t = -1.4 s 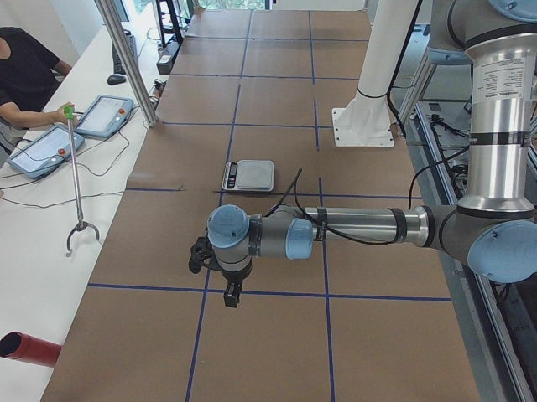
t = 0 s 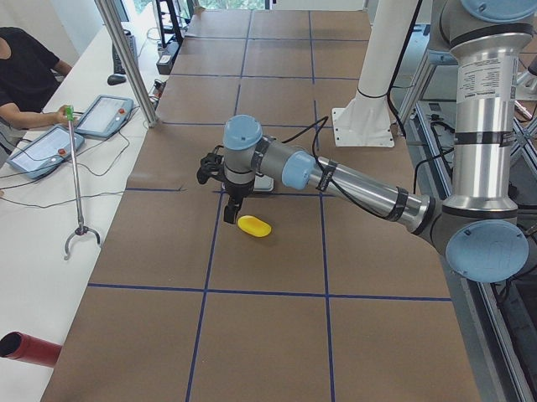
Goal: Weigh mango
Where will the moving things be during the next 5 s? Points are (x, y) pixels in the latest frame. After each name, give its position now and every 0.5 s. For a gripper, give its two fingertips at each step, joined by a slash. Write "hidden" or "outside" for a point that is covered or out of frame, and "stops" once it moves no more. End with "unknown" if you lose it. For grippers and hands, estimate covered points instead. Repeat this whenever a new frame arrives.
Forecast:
yellow mango: (254, 226) (254, 226) (254, 226) (255, 221) (256, 210) (258, 199) (256, 178) (252, 150) (251, 153) (250, 161) (250, 169)
robot gripper: (229, 222)/(233, 209) (231, 222)/(236, 209) (240, 229)/(245, 216) (245, 229)/(251, 216) (245, 217)/(250, 206) (246, 205)/(249, 195) (245, 184)/(247, 175) (243, 157)/(243, 149) (242, 160)/(242, 151) (241, 167)/(241, 158) (240, 174)/(241, 166)

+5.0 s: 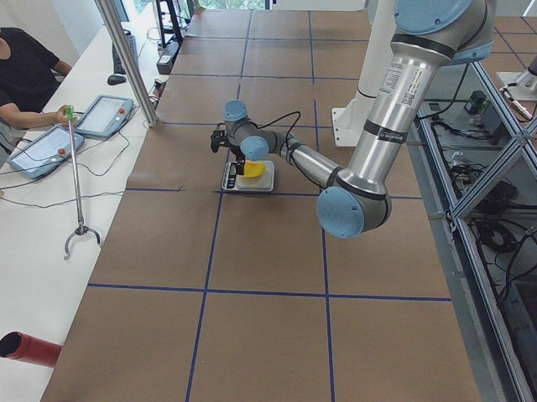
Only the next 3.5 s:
robot gripper: (240, 174)/(241, 166) (228, 155)/(228, 147) (210, 196)/(217, 183) (215, 248)/(222, 233) (229, 301)/(232, 284) (232, 305)/(235, 288) (235, 309)/(238, 292) (235, 309)/(238, 292)

